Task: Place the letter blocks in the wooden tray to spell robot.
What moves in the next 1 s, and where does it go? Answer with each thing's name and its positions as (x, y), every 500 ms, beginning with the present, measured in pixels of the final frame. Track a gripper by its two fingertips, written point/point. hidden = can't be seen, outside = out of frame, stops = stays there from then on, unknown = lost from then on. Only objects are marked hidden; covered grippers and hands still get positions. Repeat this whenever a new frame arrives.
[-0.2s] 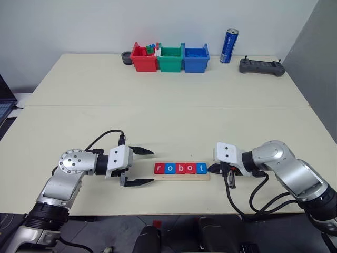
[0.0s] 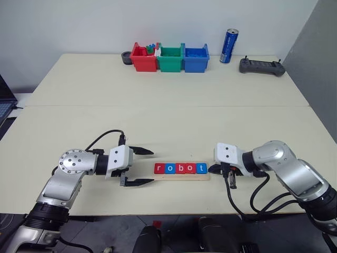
left gripper: (154, 153)/(154, 180) (152, 150)/(153, 176) (149, 147)/(152, 173)
right gripper: (208, 171)/(208, 169) (207, 170)/(206, 161) (210, 181)/(209, 153)

